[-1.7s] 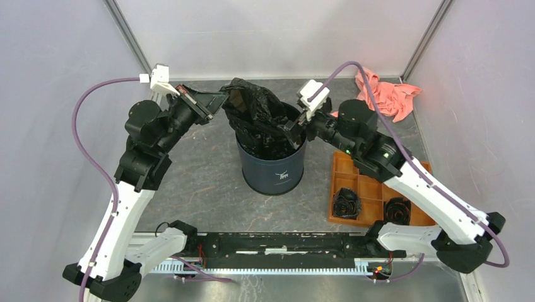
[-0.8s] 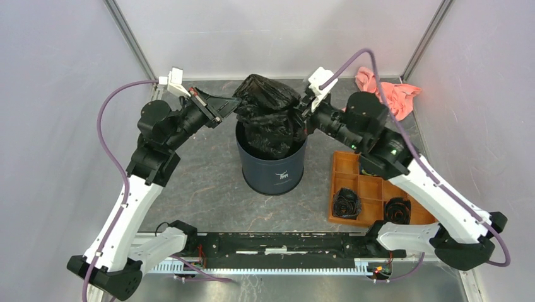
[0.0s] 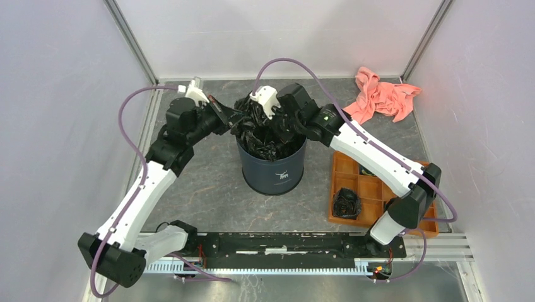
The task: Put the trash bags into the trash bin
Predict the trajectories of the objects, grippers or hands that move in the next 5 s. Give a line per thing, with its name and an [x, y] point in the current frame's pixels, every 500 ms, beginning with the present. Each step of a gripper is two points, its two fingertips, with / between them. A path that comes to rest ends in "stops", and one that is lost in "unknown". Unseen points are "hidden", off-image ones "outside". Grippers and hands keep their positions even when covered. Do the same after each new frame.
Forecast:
robot's left gripper: [246, 114]/[246, 114] [267, 129]/[267, 129] [249, 117]/[249, 117] [243, 117]/[243, 117] [238, 118]/[238, 118] [229, 117]/[232, 116] [225, 135]/[241, 130] [238, 134]/[247, 130] [231, 122]/[231, 122] [226, 126]/[226, 126] [221, 124]/[221, 124]
robot's right gripper: [274, 131]/[274, 131] [280, 132]/[281, 132] [287, 138]/[299, 122] [277, 134]/[288, 122] [281, 113]/[281, 113] [282, 106]/[282, 106] [276, 91]/[276, 91] [280, 84]/[280, 84] [300, 81]/[300, 81] [312, 68]/[312, 68] [304, 84]/[304, 84]

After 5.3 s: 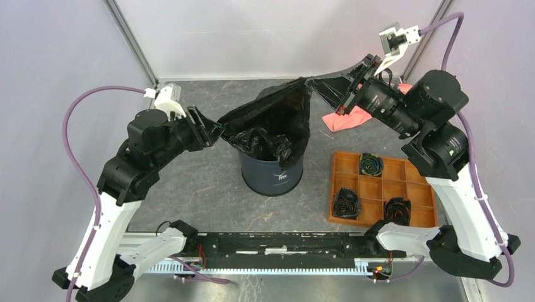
black trash bag: [273, 123] [272, 128] [272, 131] [270, 129] [269, 128] [269, 129] [268, 131] [269, 131] [268, 132] [267, 132] [269, 140]
robot's left gripper: [213, 128]/[224, 126] [221, 138]/[231, 136] [227, 131]/[233, 130] [225, 119]/[229, 118] [228, 114]/[230, 113] [229, 122]/[229, 122] [234, 141]/[234, 141] [235, 147]/[235, 147] stops
robot's right gripper: [308, 78]/[308, 78] [306, 96]/[306, 96] [302, 103]/[302, 103] [305, 104]/[305, 104] [302, 104]/[303, 104] [306, 113]/[306, 113] [311, 122]/[315, 120] [313, 105]/[333, 93] [266, 136]/[274, 122] [267, 148]/[267, 148] [275, 181]/[275, 181]

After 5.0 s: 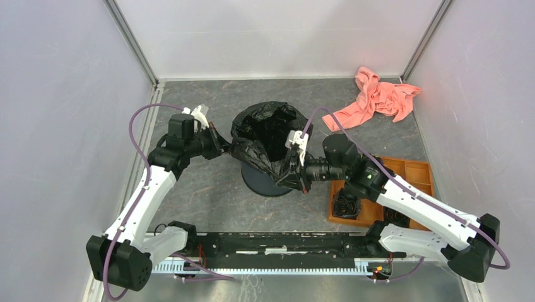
robot's left gripper: [234, 148]/[234, 148] [235, 149]/[235, 149] [235, 150]/[235, 150] [235, 150]/[235, 150] [236, 152]/[236, 152] [236, 165]/[236, 165] [235, 171]/[235, 171] [234, 169]/[234, 169] [235, 170]/[235, 170] [215, 164]/[228, 158] [213, 138]/[230, 132]
robot's right gripper: [276, 183]/[276, 183] [285, 193]/[287, 190] [305, 175]/[320, 161] [315, 137]/[322, 132] [309, 134]/[310, 133] [308, 149]/[308, 149] [313, 147]/[319, 146] [299, 192]/[311, 181] [286, 188]/[294, 183] [292, 189]/[292, 189] [291, 191]/[298, 185]

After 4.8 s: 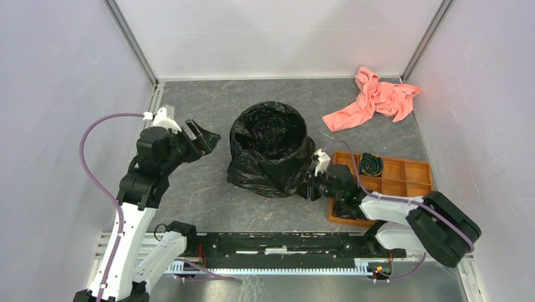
robot's left gripper: [203, 143]/[219, 136] [233, 125]/[247, 123] [270, 142]/[283, 141] [270, 144]/[278, 144] [276, 142]/[283, 142] [266, 151]/[275, 152] [266, 143]/[279, 143] [260, 135]/[278, 136] [216, 129]/[239, 129] [203, 173]/[220, 167] [223, 178]/[236, 172]
robot's right gripper: [293, 190]/[294, 190] [287, 201]/[295, 188] [288, 186]/[290, 185] [294, 190]/[294, 190] [305, 180]/[316, 175] [309, 184]/[321, 178] [305, 182]/[322, 174] [305, 156]/[316, 149] [304, 150]/[304, 150] [304, 150]/[304, 150] [308, 161]/[320, 156]

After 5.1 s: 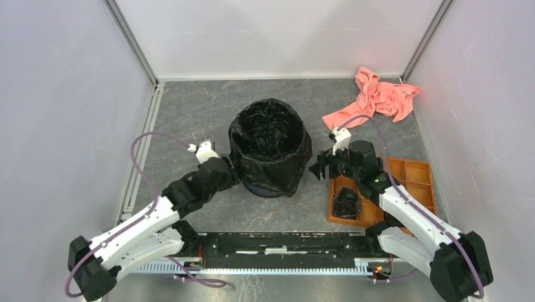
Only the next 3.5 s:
black trash bag: [270, 146] [277, 140] [275, 133] [268, 96] [263, 85] stops
dark blue trash bin: [268, 148] [275, 144] [274, 137] [268, 102] [263, 91] stops
robot's left gripper: [228, 176]/[240, 171] [229, 169]/[246, 164] [210, 168]/[228, 159] [204, 167]/[222, 159] [203, 162]/[223, 154] [210, 143]/[233, 137] [200, 97]/[226, 97] [174, 95]/[200, 94]
robot's right gripper: [310, 168]/[323, 160] [289, 200]/[303, 185] [283, 180]/[304, 176] [287, 129]/[307, 134] [291, 105]/[312, 109] [314, 125]/[339, 118] [390, 103]/[427, 95] [398, 101]/[435, 96]

